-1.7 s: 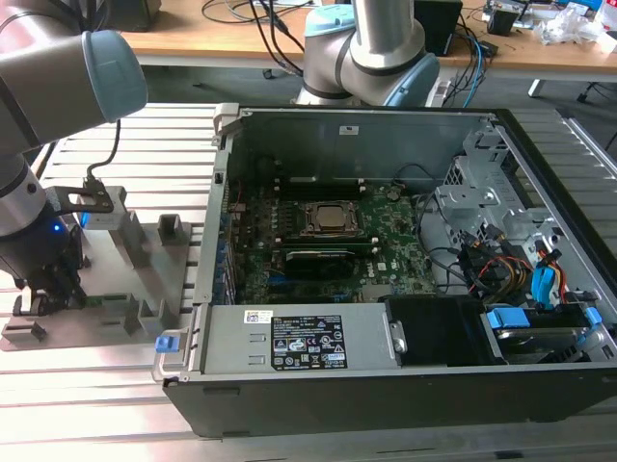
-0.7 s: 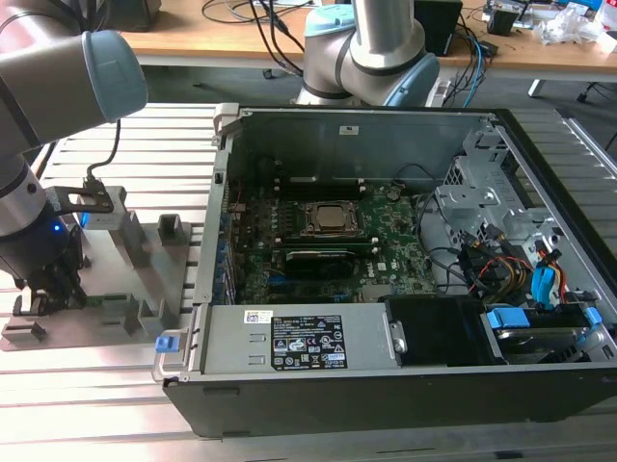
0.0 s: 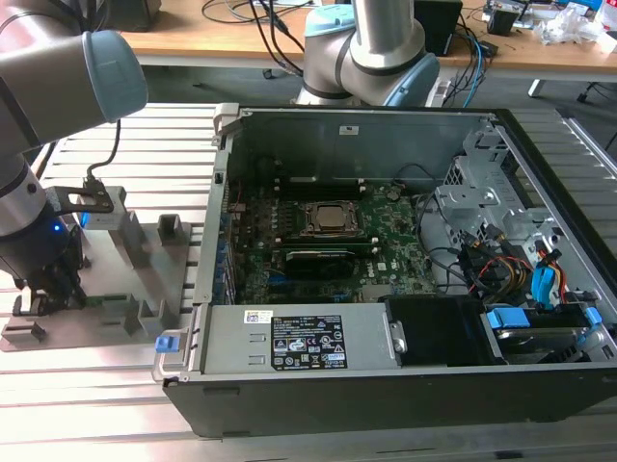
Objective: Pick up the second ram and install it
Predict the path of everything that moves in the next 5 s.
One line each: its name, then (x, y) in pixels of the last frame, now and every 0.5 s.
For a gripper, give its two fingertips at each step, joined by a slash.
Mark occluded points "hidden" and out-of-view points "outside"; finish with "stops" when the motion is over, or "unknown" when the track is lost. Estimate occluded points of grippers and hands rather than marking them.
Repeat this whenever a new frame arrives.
green RAM stick: (74, 305) (72, 302) (70, 299) (68, 296) (66, 293) (63, 290) (60, 287) (57, 283) (52, 277) (47, 271) (43, 266)
black robot gripper: (75, 308)/(76, 303) (73, 306)/(74, 301) (70, 303)/(72, 298) (68, 301)/(70, 296) (66, 298)/(68, 293) (63, 295)/(65, 290) (60, 291)/(62, 287) (57, 288)/(59, 283) (52, 282)/(54, 277) (48, 277)/(50, 272) (44, 271)/(46, 267)

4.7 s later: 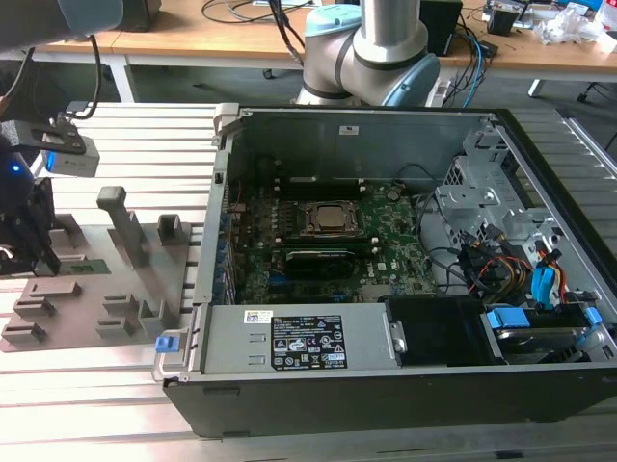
green RAM stick: (45, 269) (41, 264) (37, 260) (32, 254) (29, 249) (23, 244) (17, 237) (11, 229) (3, 215) (0, 203) (0, 193)
black robot gripper: (46, 274)/(48, 269) (42, 270)/(44, 265) (37, 265)/(39, 260) (33, 259)/(35, 254) (30, 255)/(32, 250) (24, 249)/(26, 244) (18, 242)/(20, 237) (12, 235)/(14, 230) (3, 220)/(4, 216) outside outside

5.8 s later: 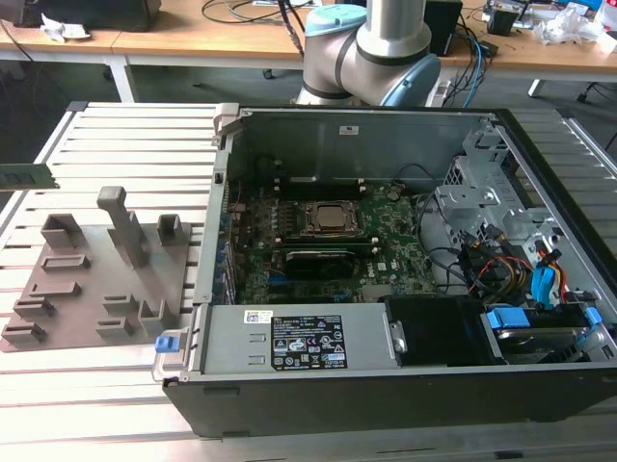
green RAM stick: (0, 178) (0, 173) (0, 168) (0, 164) (11, 162) (30, 162) (61, 162) (101, 162) (150, 162) (185, 162) (216, 162)
black robot gripper: outside outside outside outside outside (35, 167)/(39, 162) (62, 167)/(65, 162) (101, 167)/(104, 162) (150, 167)/(152, 162) (186, 167)/(187, 162) (218, 167)/(219, 162)

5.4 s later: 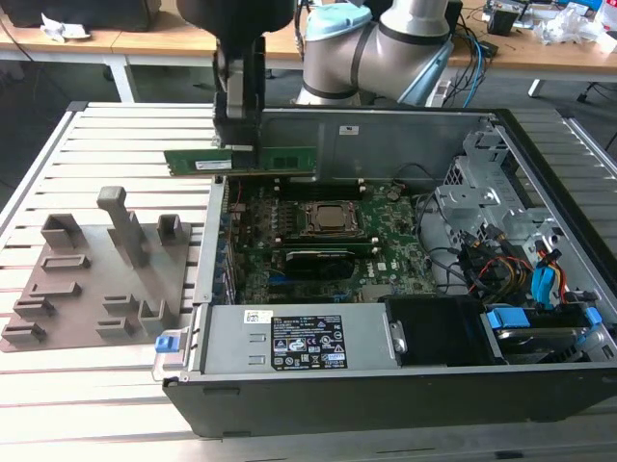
green RAM stick: (241, 162) (279, 162) (317, 162) (349, 162) (360, 162) (371, 163) (377, 168) (380, 176) (383, 183) (386, 189) (389, 192)
black robot gripper: (244, 167)/(245, 162) (283, 167)/(283, 162) (322, 167)/(322, 162) (356, 168)/(355, 162) (366, 168)/(365, 162) (376, 168)/(376, 163) (382, 173)/(382, 167) (385, 181)/(385, 175) (388, 188)/(388, 182) (391, 194)/(390, 189) (394, 198)/(393, 192)

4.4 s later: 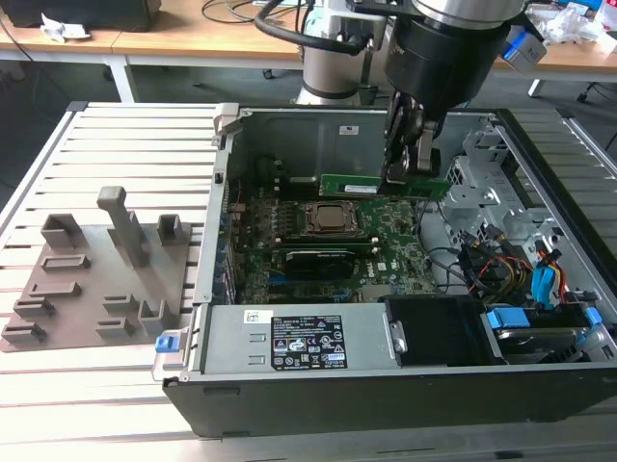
green RAM stick: (385, 188) (389, 192) (391, 194) (393, 197) (392, 197) (388, 191) (384, 186) (383, 189) stops
black robot gripper: (390, 193)/(389, 188) (394, 198)/(393, 192) (396, 201)/(395, 195) (399, 204)/(398, 198) (398, 204)/(397, 198) (393, 197)/(392, 191) (389, 191)/(388, 186) (389, 193)/(388, 189) stops

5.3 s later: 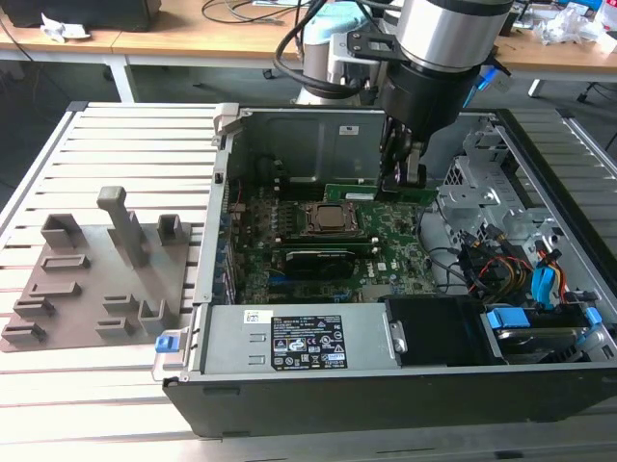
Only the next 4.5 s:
green RAM stick: (381, 194) (379, 198) (378, 202) (378, 204) (377, 206) (377, 209) (377, 211) (376, 213) (376, 216) (375, 218)
black robot gripper: (387, 200)/(386, 195) (385, 204)/(384, 199) (384, 207)/(383, 202) (383, 209)/(382, 204) (383, 211)/(382, 206) (383, 213)/(382, 209) (382, 216)/(381, 211) (382, 218)/(381, 213) (381, 221)/(380, 216) (380, 223)/(379, 218)

